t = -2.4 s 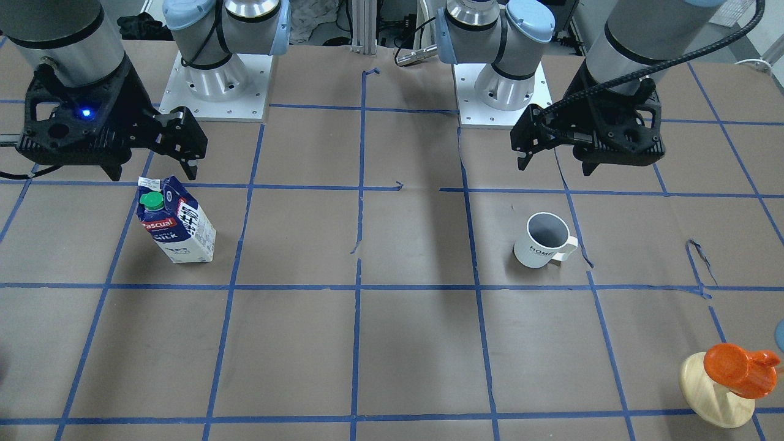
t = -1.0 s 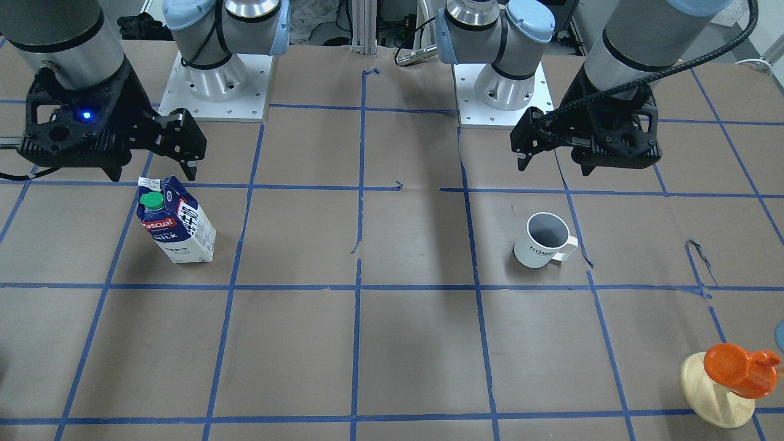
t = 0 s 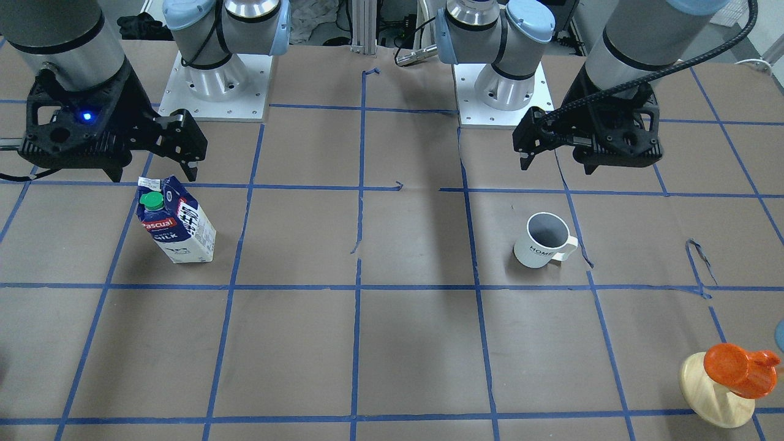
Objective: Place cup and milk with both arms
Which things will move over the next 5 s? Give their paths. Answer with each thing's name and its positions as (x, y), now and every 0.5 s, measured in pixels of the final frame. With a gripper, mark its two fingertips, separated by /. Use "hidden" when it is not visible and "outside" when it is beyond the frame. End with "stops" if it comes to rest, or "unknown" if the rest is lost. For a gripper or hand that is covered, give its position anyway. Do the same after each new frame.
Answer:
white mug: (543, 240) (543, 240) (543, 240) (543, 240) (543, 240) (543, 240) (543, 240) (543, 240) (544, 243) (546, 250) (548, 258)
robot's left gripper: (569, 157)/(513, 156) (570, 157)/(514, 156) (569, 155)/(513, 154) (571, 157)/(515, 156) (606, 167)/(554, 172) (615, 186)/(575, 198) (591, 191)/(555, 204) (572, 199)/(540, 214) (565, 204)/(535, 220) (559, 214)/(535, 228) (544, 227)/(542, 228)

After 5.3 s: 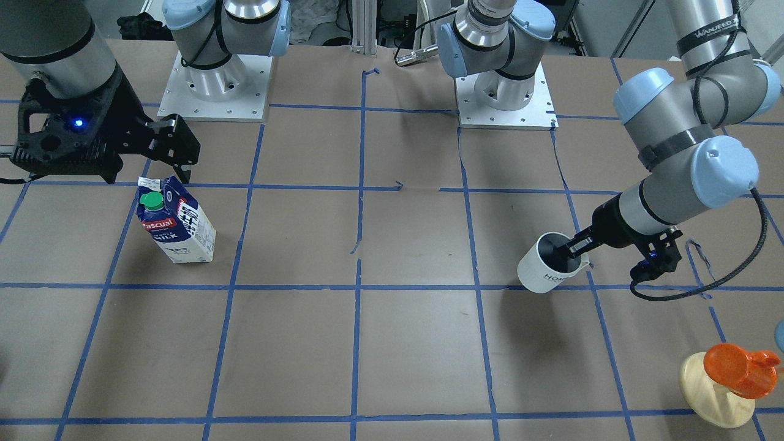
white mug: (549, 262) (493, 275) (438, 288) (383, 300) (364, 299) (356, 298) stops
blue and white milk carton: (178, 223) (178, 223) (178, 223) (178, 223) (178, 223) (173, 227) (164, 234) (173, 244) (224, 263) (274, 281) (299, 290)
robot's left gripper: (554, 238)/(552, 239) (527, 260)/(525, 261) (457, 272)/(455, 273) (398, 279)/(396, 280) (376, 277)/(375, 278) (373, 274)/(366, 279) (412, 265)/(373, 288) (495, 255)/(444, 268) (570, 220)/(516, 231) (581, 196)/(530, 208) (572, 176)/(521, 188)
robot's right gripper: (183, 176)/(116, 176) (172, 178)/(106, 178) (163, 186)/(98, 188) (166, 192)/(110, 197) (183, 190)/(133, 196) (176, 189)/(140, 192) (162, 192)/(143, 194) (166, 217)/(145, 218) (253, 252)/(233, 252) (301, 254)/(282, 254) (303, 254)/(284, 253)

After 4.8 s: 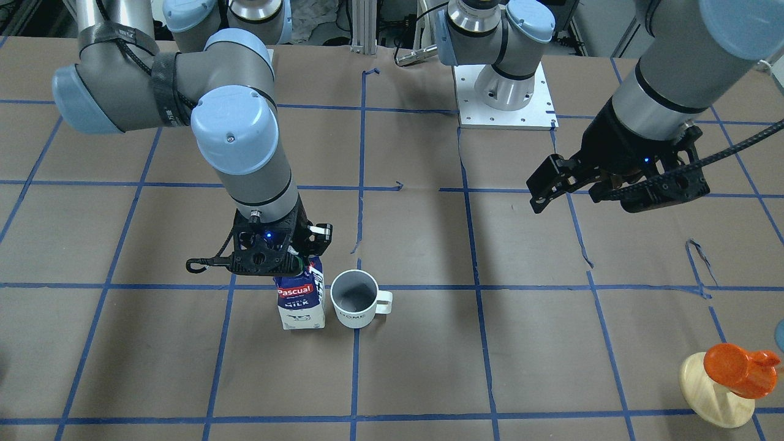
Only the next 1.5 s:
robot's left gripper: (576, 184)/(525, 196) (570, 172)/(520, 183) (582, 168)/(529, 181) (582, 163)/(529, 176)
robot's right gripper: (303, 254)/(285, 254) (307, 254)/(275, 253) (287, 242)/(229, 241) (227, 182)/(164, 176)

